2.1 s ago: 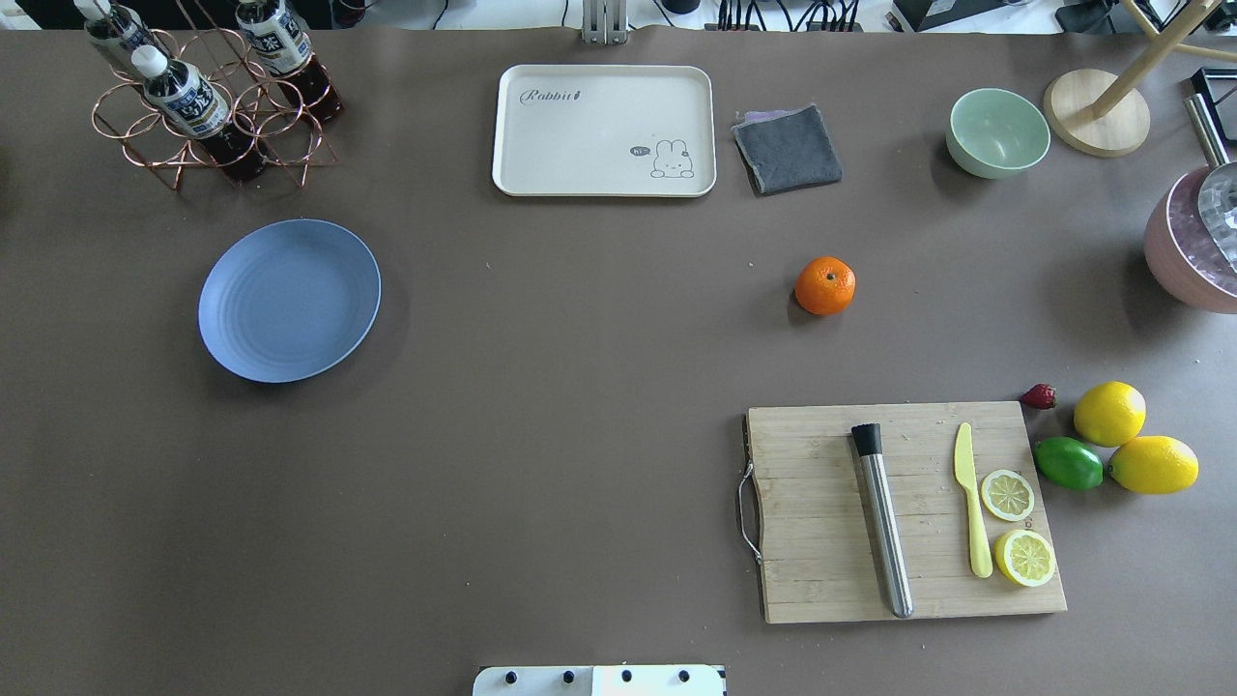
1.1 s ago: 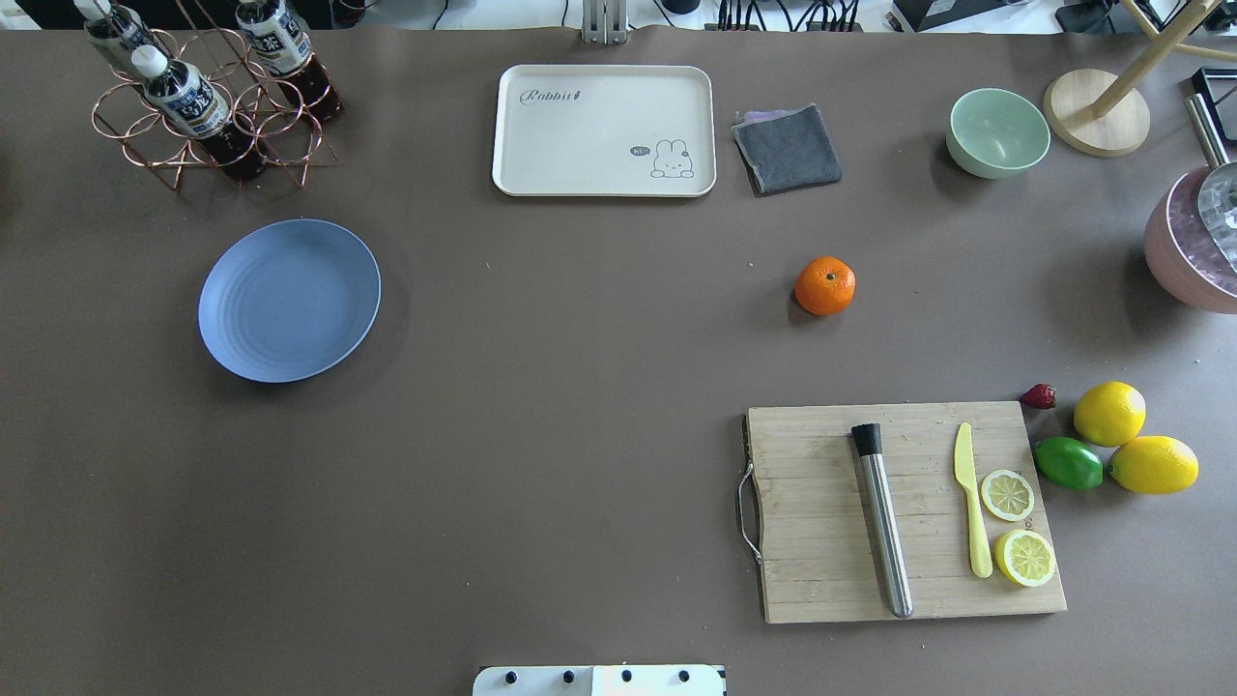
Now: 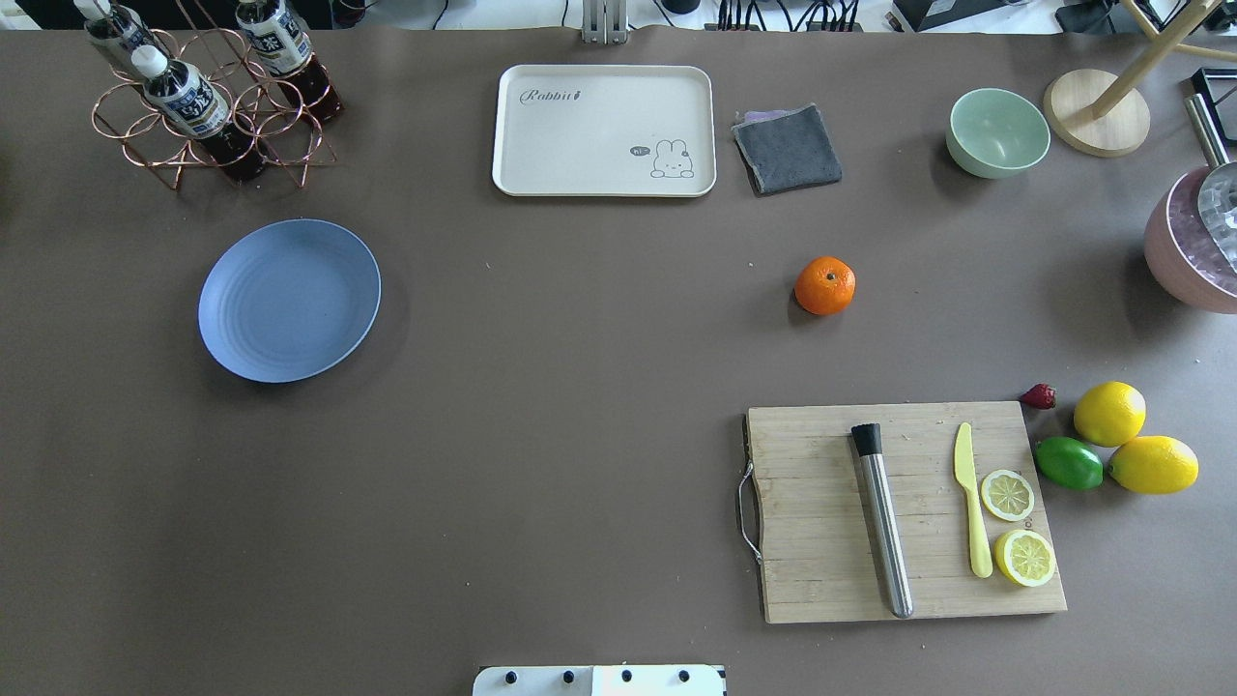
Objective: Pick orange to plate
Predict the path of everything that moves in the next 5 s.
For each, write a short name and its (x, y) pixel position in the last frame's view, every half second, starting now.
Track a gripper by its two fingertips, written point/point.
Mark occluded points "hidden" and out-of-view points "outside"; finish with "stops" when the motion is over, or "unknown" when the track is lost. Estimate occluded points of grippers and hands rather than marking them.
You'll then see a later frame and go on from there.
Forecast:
robot's left gripper: outside outside outside outside outside outside outside/(33, 295) (126, 319)/(186, 310) (168, 326)/(227, 317) (193, 325)/(235, 317) (229, 326)/(234, 324)

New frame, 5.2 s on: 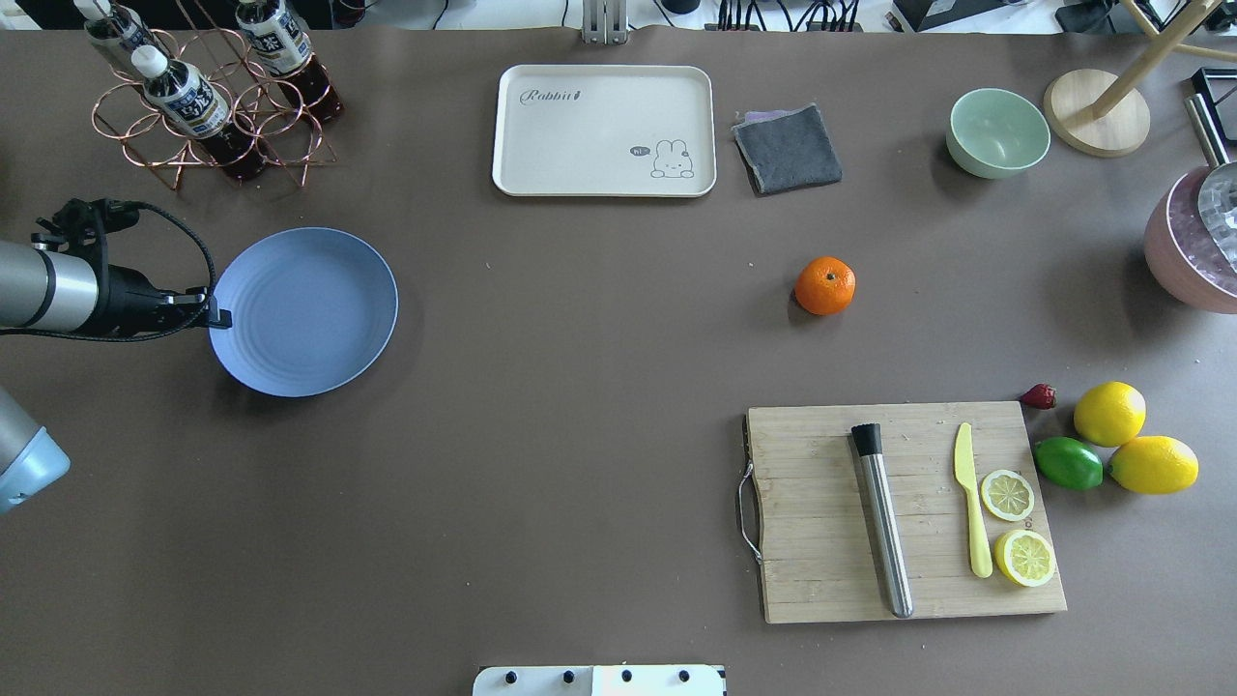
blue plate: (303, 311) (419, 330) (534, 348) (607, 377) (618, 388) stops
orange: (825, 286) (825, 286) (825, 286) (825, 286) (825, 286) (825, 286) (825, 286) (825, 286) (825, 286) (813, 279) (766, 290)
robot's left gripper: (225, 320)/(231, 319) (258, 271)/(261, 270) (438, 323)/(441, 321) (528, 404)/(532, 402) (525, 402)/(540, 396) (478, 355)/(537, 329) (447, 314)/(513, 288) (429, 301)/(496, 278) (426, 300)/(494, 278) (424, 297)/(491, 275) (378, 267)/(449, 256)
robot's right gripper: outside outside (1218, 181)/outside (1083, 172)/(1163, 180) (1016, 177)/(1096, 186) (957, 197)/(1036, 203) (849, 249)/(922, 255) (793, 265)/(863, 270) (792, 274)/(859, 278) (790, 271)/(842, 274) (754, 264)/(811, 268)

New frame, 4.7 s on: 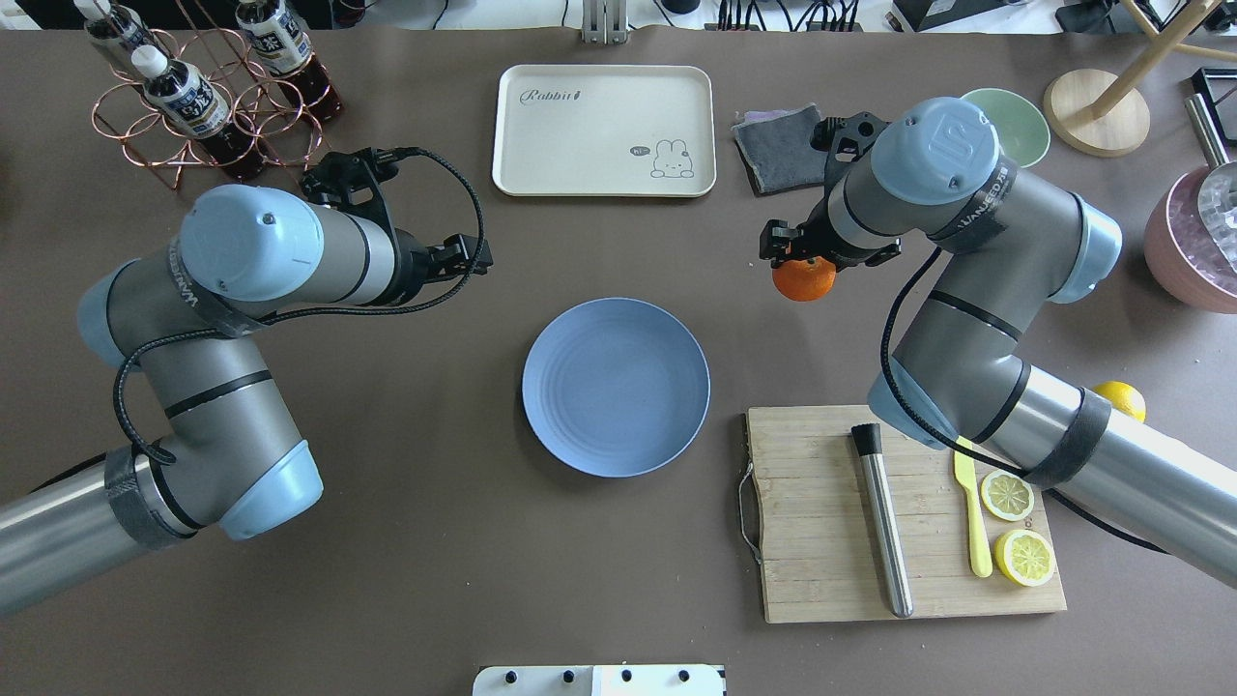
orange: (804, 273) (729, 307) (656, 348) (617, 375) stops
robot's left gripper: (414, 287)/(482, 266) (317, 245)/(388, 247) (202, 234)/(273, 253) (170, 237)/(242, 255) (167, 240)/(239, 258) (168, 241)/(240, 258) (104, 234)/(178, 255) outside outside outside outside
robot's right gripper: (776, 262)/(830, 265) (704, 286)/(762, 293) (616, 346)/(675, 351) (588, 363)/(645, 365) (585, 370)/(640, 372) (575, 363)/(649, 365) (634, 307)/(719, 315) (917, 230)/(1008, 223) outside outside outside

